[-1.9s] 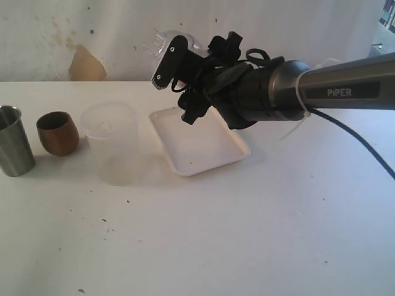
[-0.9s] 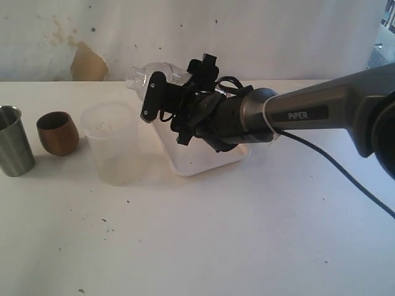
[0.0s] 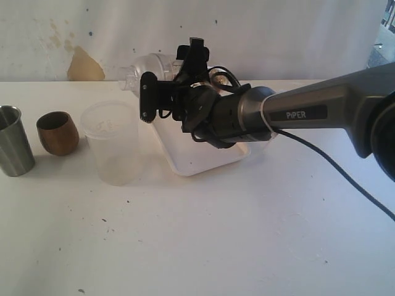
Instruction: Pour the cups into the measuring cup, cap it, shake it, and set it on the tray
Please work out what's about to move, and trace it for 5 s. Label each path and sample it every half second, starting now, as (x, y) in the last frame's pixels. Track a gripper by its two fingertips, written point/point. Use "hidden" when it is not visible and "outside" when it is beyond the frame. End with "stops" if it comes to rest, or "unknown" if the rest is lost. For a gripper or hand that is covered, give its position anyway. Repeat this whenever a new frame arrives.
clear plastic shaker measuring cup: (175, 77) (172, 76) (168, 79) (165, 74) (162, 69) (159, 65) (159, 64) (159, 56) stops
robot's right gripper: (181, 94)/(184, 52) (180, 92)/(179, 51) (177, 92)/(170, 53) (176, 80)/(167, 41) (173, 78)/(162, 40) (171, 73)/(160, 35) (171, 72)/(159, 34) (169, 65)/(159, 26) (175, 64)/(165, 24) (172, 62)/(160, 24) (168, 61)/(155, 23)

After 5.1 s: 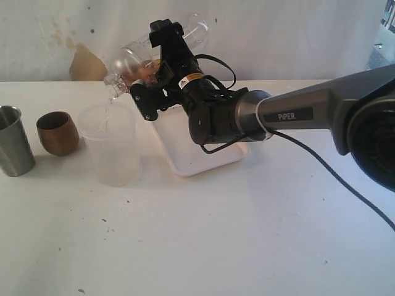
clear plastic shaker measuring cup: (157, 54) (157, 52) (158, 47) (158, 46) (158, 46) (156, 47) (154, 49) (156, 53) (155, 53) (151, 48) (148, 48)
robot's right gripper: (168, 61)/(155, 23) (169, 59)/(155, 21) (170, 54)/(157, 16) (170, 53)/(157, 15) (169, 53)/(156, 15) (167, 53)/(153, 15) (163, 52)/(147, 16) (162, 54)/(145, 18) (170, 57)/(154, 20) (165, 51)/(146, 15) (161, 49)/(140, 15)

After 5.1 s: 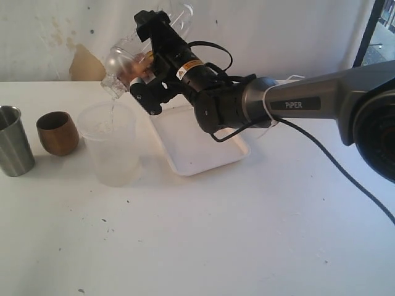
robot's right gripper: (160, 49)/(140, 15) (160, 48)/(140, 14) (160, 48)/(140, 13) (160, 48)/(140, 13) (160, 48)/(140, 13) (160, 48)/(140, 13) (160, 52)/(140, 17) (160, 52)/(140, 17) (157, 52)/(134, 19) (155, 52)/(131, 20) (155, 52)/(131, 20)

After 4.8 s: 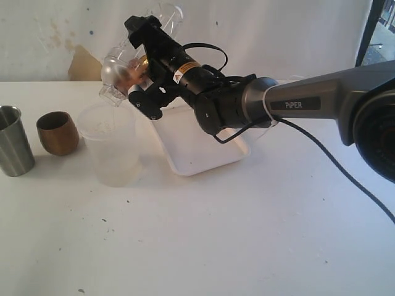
clear plastic shaker measuring cup: (141, 53) (141, 53) (141, 53) (141, 53) (141, 54) (141, 54) (144, 61) (154, 65) (166, 64) (177, 64) (183, 67)
robot's right gripper: (155, 52)/(131, 20) (155, 52)/(131, 20) (155, 52)/(131, 20) (155, 52)/(131, 21) (155, 53)/(131, 22) (155, 53)/(131, 22) (155, 55)/(131, 23) (187, 60)/(185, 18) (199, 88)/(226, 57) (163, 89)/(193, 63) (163, 85)/(199, 69)

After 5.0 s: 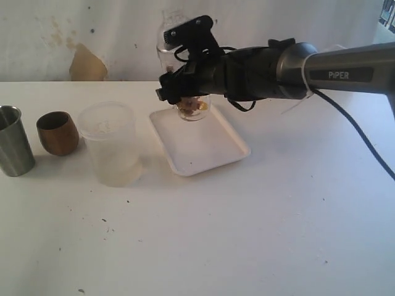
clear plastic shaker measuring cup: (183, 67) (191, 89) (192, 93) (192, 94) (192, 94) (185, 91) (185, 96) (188, 98) stops
robot's right gripper: (163, 85)/(199, 69) (170, 100)/(206, 95) (173, 108)/(207, 98) (171, 108)/(205, 99) (171, 108)/(205, 99) (167, 107)/(200, 94) (165, 107)/(200, 95) (164, 104)/(201, 91) (165, 66)/(206, 55) outside outside

